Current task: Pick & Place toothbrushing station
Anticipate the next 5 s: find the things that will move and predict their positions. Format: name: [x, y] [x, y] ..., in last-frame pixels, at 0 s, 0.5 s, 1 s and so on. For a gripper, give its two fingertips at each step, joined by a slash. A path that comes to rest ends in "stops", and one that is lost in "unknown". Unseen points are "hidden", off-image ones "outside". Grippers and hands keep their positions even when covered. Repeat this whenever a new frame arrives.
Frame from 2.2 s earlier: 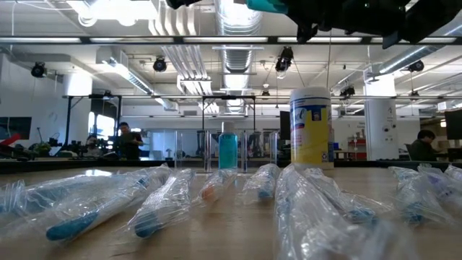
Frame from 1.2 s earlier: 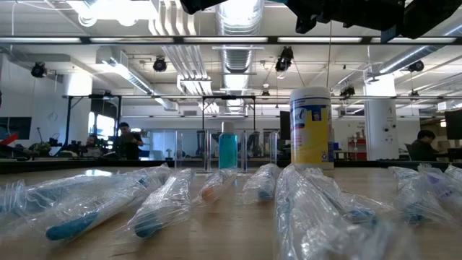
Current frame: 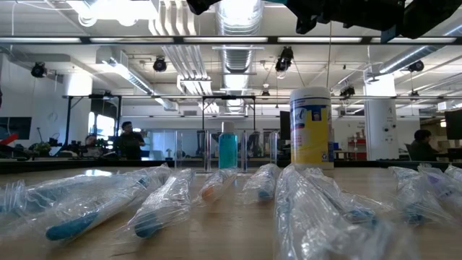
small blue mouthwash bottle: [228, 148] [228, 148] [228, 148] [228, 148] [228, 148] [228, 148] [228, 148] [231, 148] [234, 148] [237, 147] [239, 147]
small blue mouthwash bottle: [271, 0] [269, 0] [256, 2] [220, 5] [207, 11] [223, 56] [226, 89] [226, 100] [229, 99] [236, 97] [243, 96]
robot's left gripper: outside outside outside outside [196, 6]/[197, 1] [217, 50]/[217, 47] [223, 82]/[223, 81] [222, 92]/[222, 91] [227, 90]/[227, 88] [234, 88]/[233, 86] [243, 85]/[243, 82]
robot's right gripper: outside outside outside [318, 14]/[308, 23] [338, 39]/[336, 40] [339, 42]/[339, 42] stops

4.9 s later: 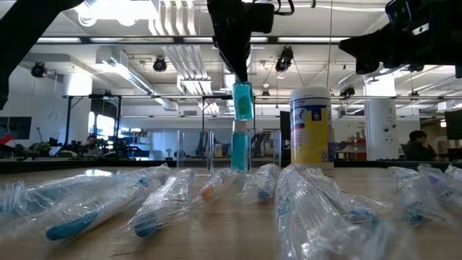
small blue mouthwash bottle: [243, 96] [245, 96] [245, 82] [232, 102] [225, 127] [223, 146] stops
robot's left gripper: [243, 85]/[242, 83] [244, 84]/[243, 82] [243, 72]/[243, 70] [229, 89]/[229, 88] [226, 116]/[226, 116] [225, 133]/[225, 133] [226, 134]/[226, 134] [223, 115]/[223, 113] [204, 48]/[205, 43] [183, 1]/[183, 1] [161, 45]/[161, 45]

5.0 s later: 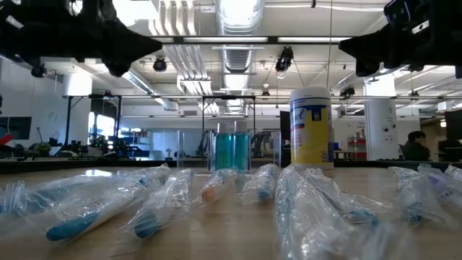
robot's left gripper: [161, 45]/[161, 45] [156, 67]/[156, 66] [151, 91]/[151, 91] [153, 86]/[152, 85] [156, 77]/[155, 76] [154, 82]/[153, 81] [152, 89]/[151, 88] stops
robot's right gripper: [339, 45]/[339, 45] [338, 40]/[338, 40] [336, 36]/[336, 36] [334, 36]/[334, 36] [334, 15]/[334, 15] outside outside/[433, 20] outside outside outside outside

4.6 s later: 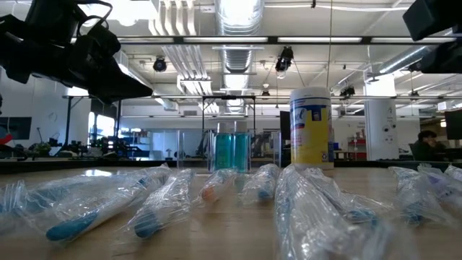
small blue mouthwash bottle: hidden hidden hidden [312, 43] [242, 53] [222, 81] [222, 98] [223, 106] [222, 113] [219, 116] [219, 138]
robot's left gripper: [151, 91]/[151, 90] [151, 91]/[151, 90] [151, 91]/[151, 90] [152, 91]/[152, 90] [153, 89]/[153, 89] [152, 92]/[152, 91] [151, 95]/[151, 95] [149, 99]/[149, 99] stops
robot's right gripper: outside outside outside [323, 23]/[317, 28] [252, 39]/[249, 40] [232, 66]/[227, 66] [231, 85]/[226, 85] [232, 91]/[228, 92] [230, 97]/[225, 97] [227, 101]/[222, 101] [227, 117]/[222, 116]

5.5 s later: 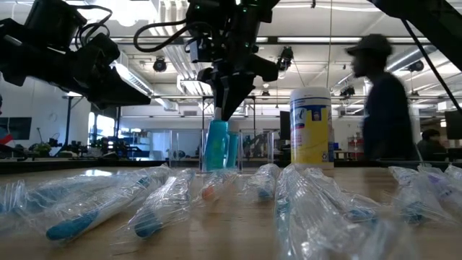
robot's right gripper: [223, 118]/[219, 118] [219, 120]/[211, 119] [218, 83]/[212, 84] outside outside [439, 1]/[438, 2] outside outside outside outside outside

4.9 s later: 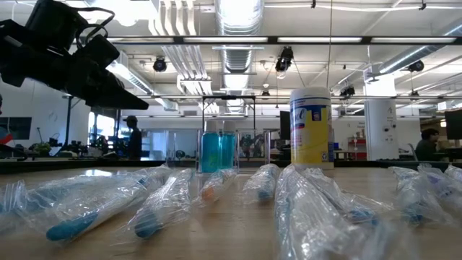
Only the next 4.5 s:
small blue mouthwash bottle: hidden hidden hidden hidden hidden hidden hidden [401, 3] [387, 17] [382, 40]
robot's right gripper: outside outside outside outside outside outside outside outside [409, 3]/[400, 13] [405, 29]/[396, 37]

